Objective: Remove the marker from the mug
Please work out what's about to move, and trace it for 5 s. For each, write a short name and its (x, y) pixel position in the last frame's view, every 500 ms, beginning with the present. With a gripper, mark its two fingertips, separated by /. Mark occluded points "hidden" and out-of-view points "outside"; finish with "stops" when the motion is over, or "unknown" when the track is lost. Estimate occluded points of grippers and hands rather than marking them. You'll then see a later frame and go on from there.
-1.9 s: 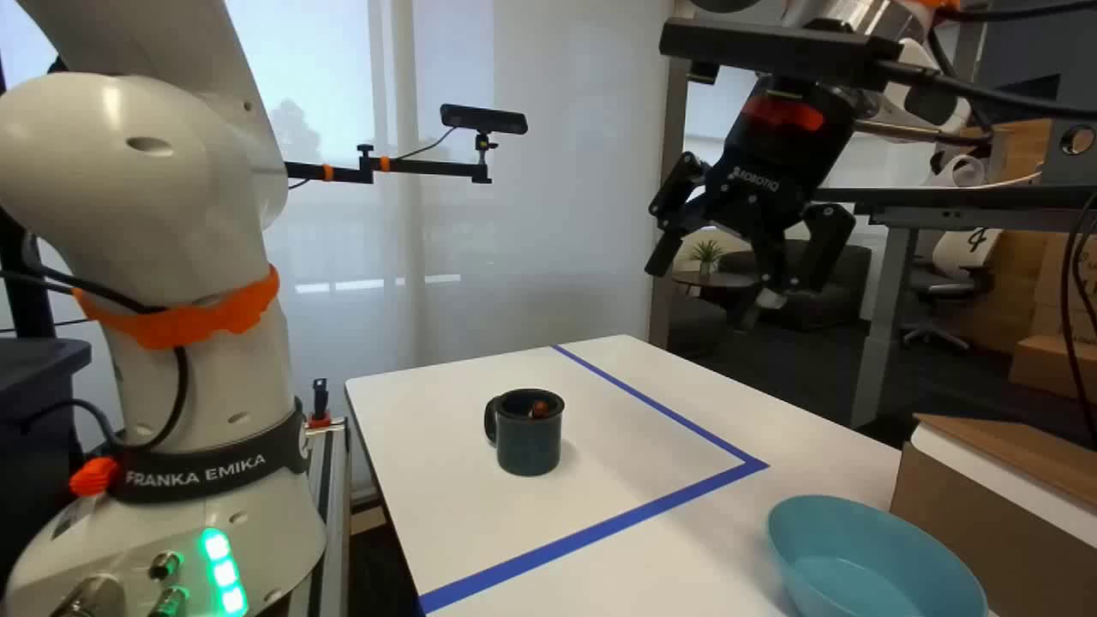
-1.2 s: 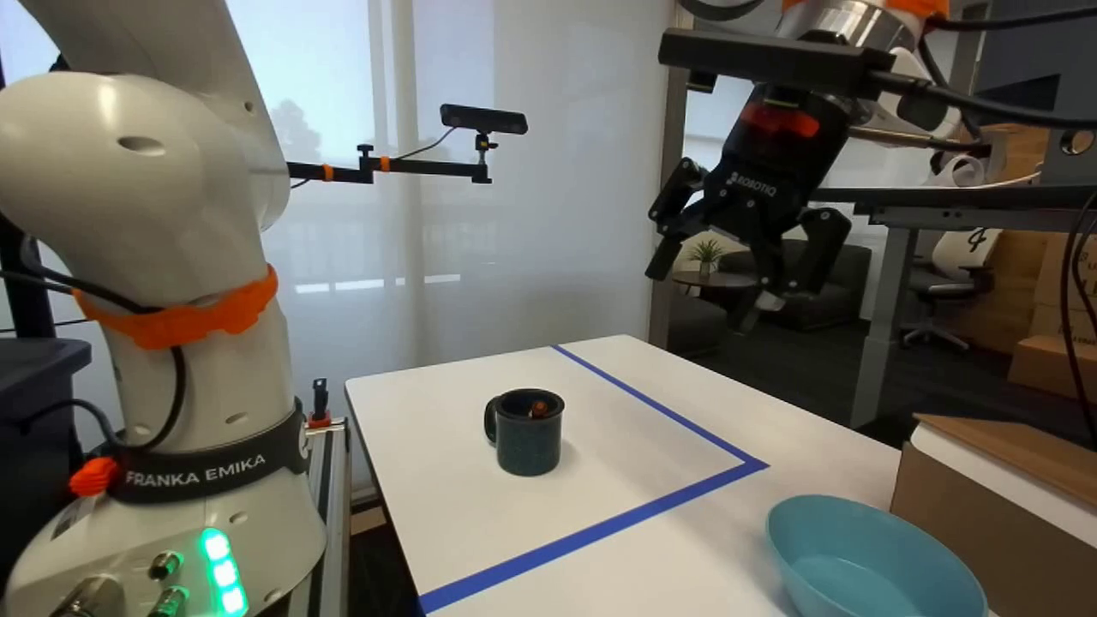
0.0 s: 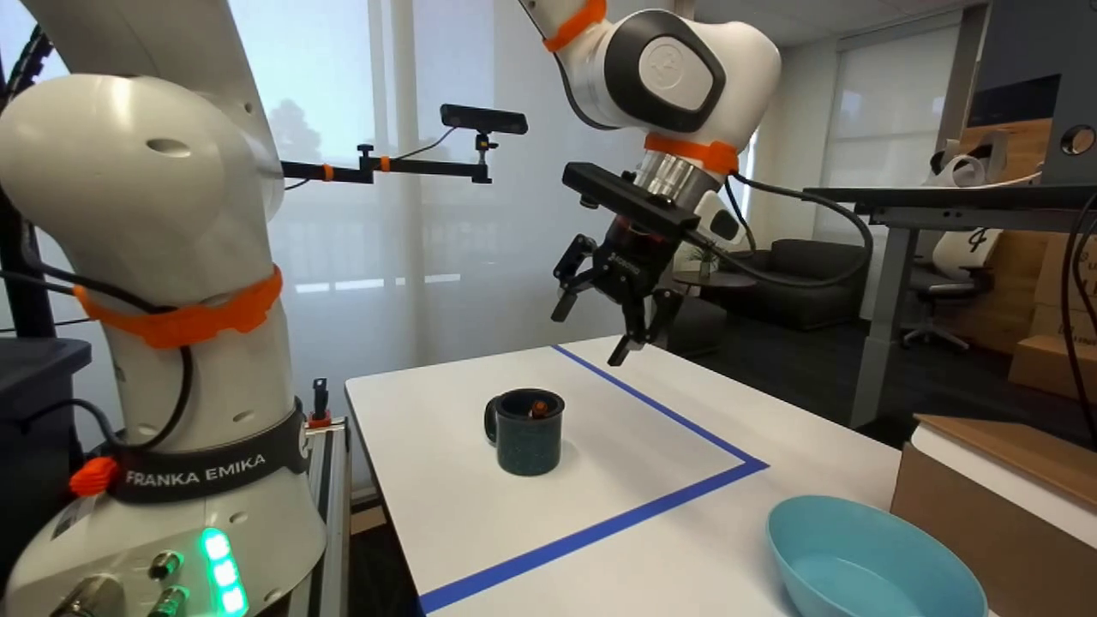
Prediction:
gripper: (613, 365)/(560, 324) (589, 378)/(536, 340) (571, 389)/(521, 353) (566, 406)/(517, 370) (559, 415)/(510, 380) (564, 415)/(515, 380) (557, 418)/(516, 388) stops

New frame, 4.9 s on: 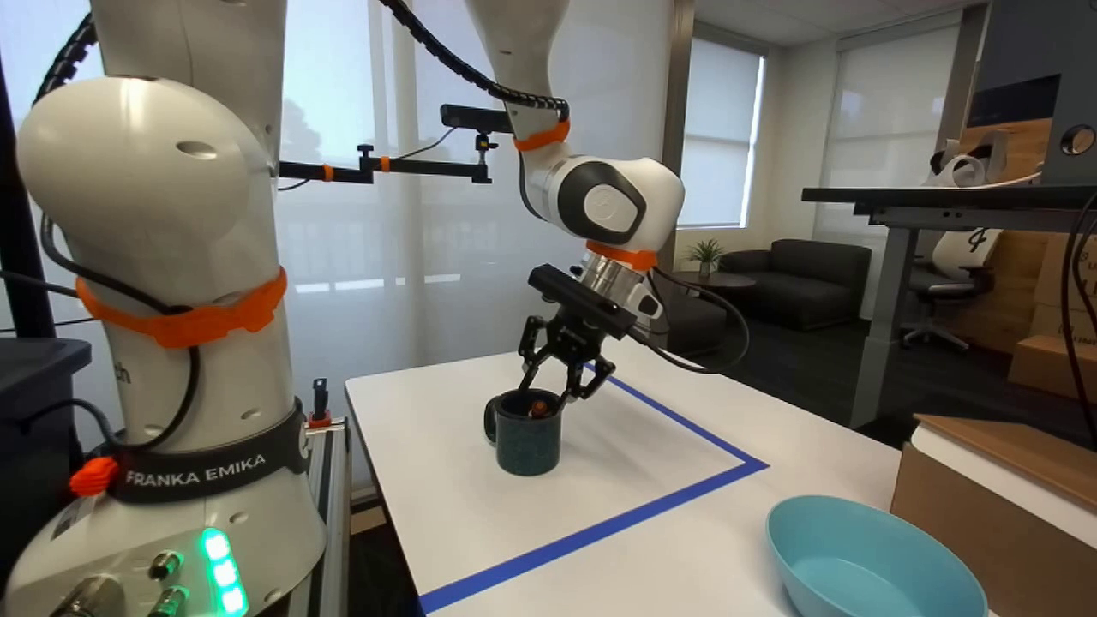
marker with orange cap: (533, 428) (533, 428) (533, 428) (528, 428) (526, 429) (523, 429) (522, 407) (527, 384) (561, 370) (597, 387) (611, 427)
gripper: (556, 413)/(524, 391) (551, 412)/(527, 395) (549, 413)/(523, 395) (538, 414)/(523, 403) (536, 416)/(519, 402) (531, 413)/(522, 406) (525, 403)/(516, 396) (535, 373)/(526, 365) (567, 357)/(558, 349) (602, 373)/(593, 366) (621, 418)/(610, 411)

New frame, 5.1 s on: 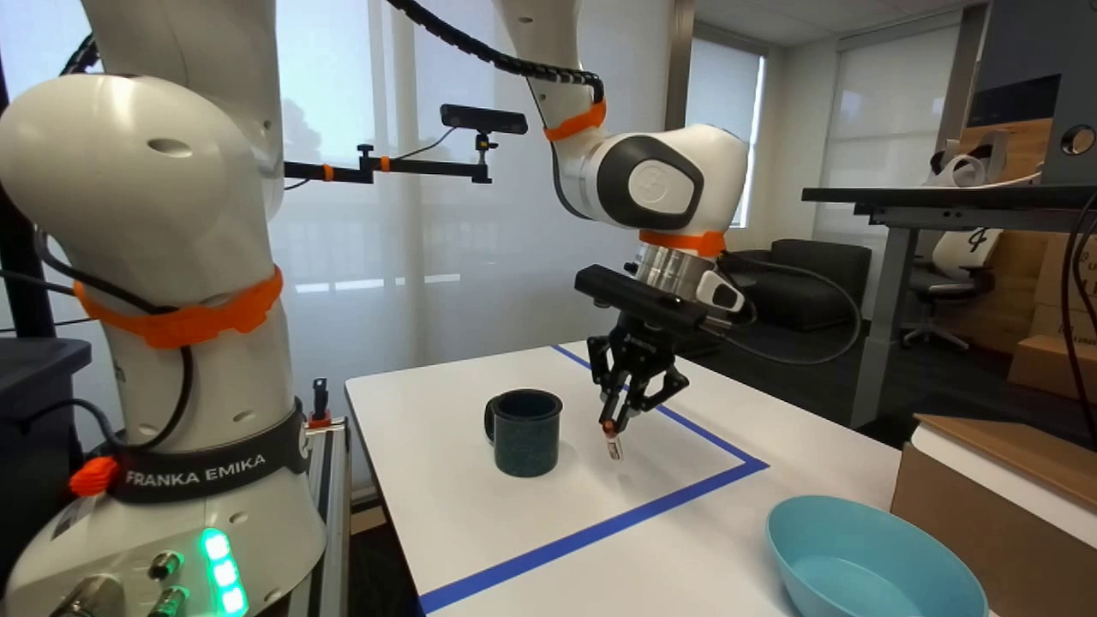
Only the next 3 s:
marker with orange cap: (612, 440) (599, 463) (596, 472) (595, 481) (595, 488) stops
gripper: (618, 431)/(607, 424) (603, 459)/(592, 452) (597, 468)/(586, 461) (594, 479)/(583, 472) (603, 483)/(575, 465) (608, 449)/(553, 412) (613, 396)/(557, 361)

